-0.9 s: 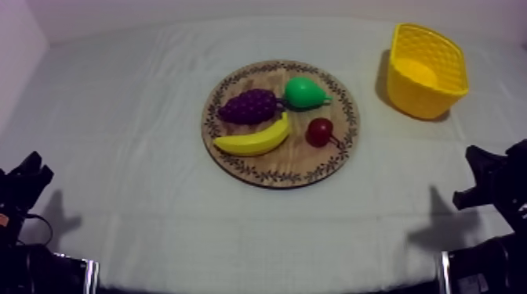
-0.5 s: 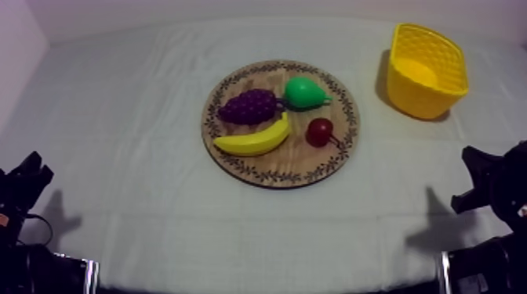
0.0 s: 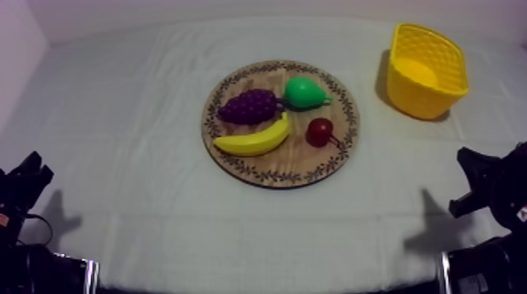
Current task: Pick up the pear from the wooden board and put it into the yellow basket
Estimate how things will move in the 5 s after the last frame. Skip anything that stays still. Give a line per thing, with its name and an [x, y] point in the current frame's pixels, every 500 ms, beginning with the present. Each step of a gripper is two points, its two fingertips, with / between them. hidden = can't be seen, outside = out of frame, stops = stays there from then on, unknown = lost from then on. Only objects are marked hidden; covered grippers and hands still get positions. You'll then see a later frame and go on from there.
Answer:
green toy pear: [306, 94] [306, 94] [306, 94] [306, 94] [306, 94] [306, 94] [305, 94] [304, 94] [309, 87] [317, 76] [325, 66]
robot's right gripper: [462, 153]/[462, 153] [473, 128]/[473, 128] [469, 36]/[470, 36] [393, 12]/[394, 12] [351, 52]/[351, 51] [336, 72]/[357, 34] [320, 84]/[342, 42] [300, 97]/[321, 60] [300, 104]/[318, 70] [309, 105]/[321, 81] [331, 84]/[343, 62]

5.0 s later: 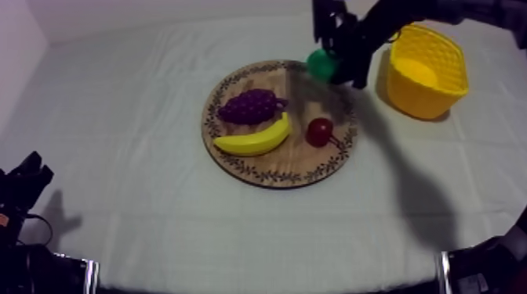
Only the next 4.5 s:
green toy pear: [325, 66] [417, 11] [445, 35] [430, 59] [418, 80] [420, 88] [431, 88] stops
robot's right gripper: [331, 84]/[343, 62] [421, 35]/[435, 16] [445, 55]/[459, 41] [422, 72]/[435, 58] [417, 64]/[434, 51] [440, 47]/[441, 47] [460, 97]/[461, 96] [459, 163]/[459, 163] [470, 160]/[470, 160] [478, 151]/[478, 151]

